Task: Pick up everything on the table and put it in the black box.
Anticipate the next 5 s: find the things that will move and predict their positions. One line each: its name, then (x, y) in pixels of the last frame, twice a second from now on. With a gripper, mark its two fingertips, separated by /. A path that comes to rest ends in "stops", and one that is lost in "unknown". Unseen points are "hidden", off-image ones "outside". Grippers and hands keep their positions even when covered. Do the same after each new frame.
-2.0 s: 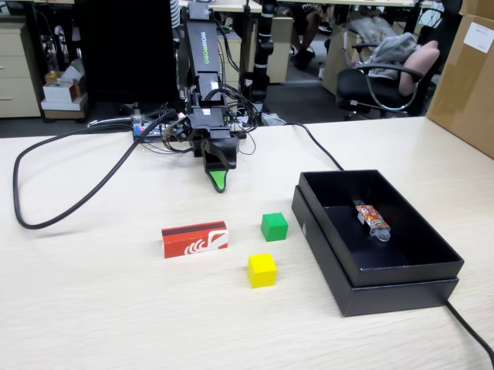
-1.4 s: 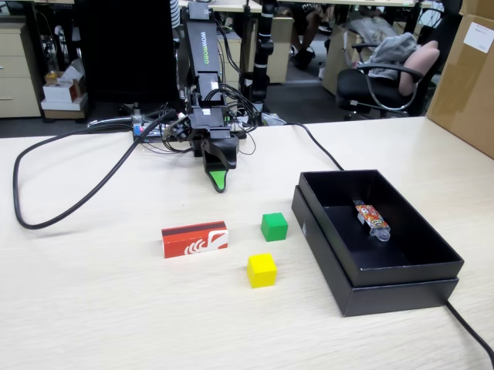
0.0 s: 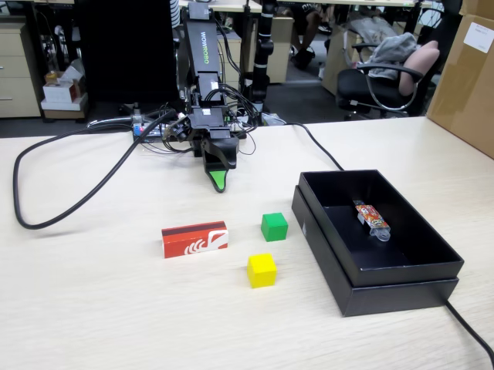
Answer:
green cube: (274, 227) (274, 227) (274, 227) (274, 227) (274, 227) (274, 227) (274, 227) (274, 227) (274, 227) (273, 228) (267, 209)
robot gripper: (221, 190)/(232, 167) (222, 190)/(234, 169) (223, 190)/(235, 171) (244, 164)/(261, 145) (259, 172)/(280, 164) (263, 194)/(283, 199) (265, 207)/(283, 220) (269, 221)/(283, 234) (272, 229)/(285, 244) (271, 230)/(277, 242) (265, 214)/(269, 223)

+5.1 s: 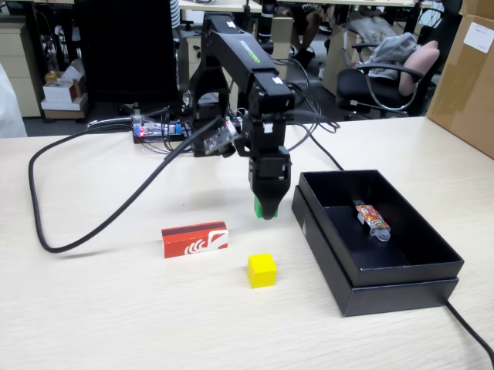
green cube: (266, 204) (296, 97) (331, 116) (338, 143) (335, 171) (336, 197) (337, 218) stops
robot gripper: (264, 210)/(268, 218) (293, 104)/(303, 103) (325, 121)/(340, 123) (330, 148)/(350, 151) (323, 162)/(347, 163) (320, 163)/(347, 162) (304, 164)/(334, 159) (238, 170)/(263, 165) (199, 186)/(209, 190) (198, 206)/(200, 217) (197, 229)/(197, 244)

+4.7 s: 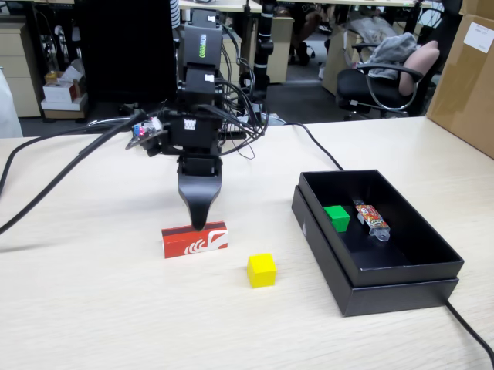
small red and white box: (194, 239) (194, 239) (192, 235) (255, 182) (318, 129) (343, 164) (341, 183) (352, 208) (362, 232) stops
robot gripper: (198, 216)/(198, 229) (197, 238)/(196, 254) (197, 239)/(196, 247) (255, 185)/(261, 190) (313, 132)/(326, 133) (338, 163)/(356, 165) (336, 181)/(354, 185) (326, 175)/(352, 174) (316, 170)/(349, 163) (285, 206)/(311, 211) (254, 243)/(274, 258)

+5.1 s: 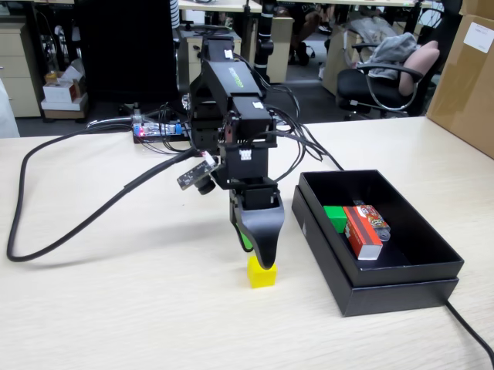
yellow cube: (262, 271) (260, 269) (259, 268) (257, 267) (284, 162) (336, 153) (331, 181) (329, 190) (327, 199) (326, 206) (326, 206)
robot gripper: (248, 251)/(266, 267) (250, 256)/(264, 272) (252, 261)/(261, 277) (254, 267)/(259, 281) (278, 168)/(290, 173) (326, 160)/(347, 162) (323, 185)/(340, 193) (288, 194)/(305, 204) (254, 204)/(269, 216) (226, 207)/(240, 219) (227, 188)/(241, 186)

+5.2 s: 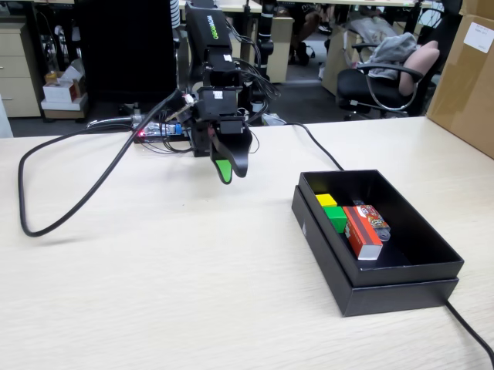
robot gripper: (227, 182)/(242, 176) (220, 190)/(232, 177) (222, 192)/(235, 177) stops

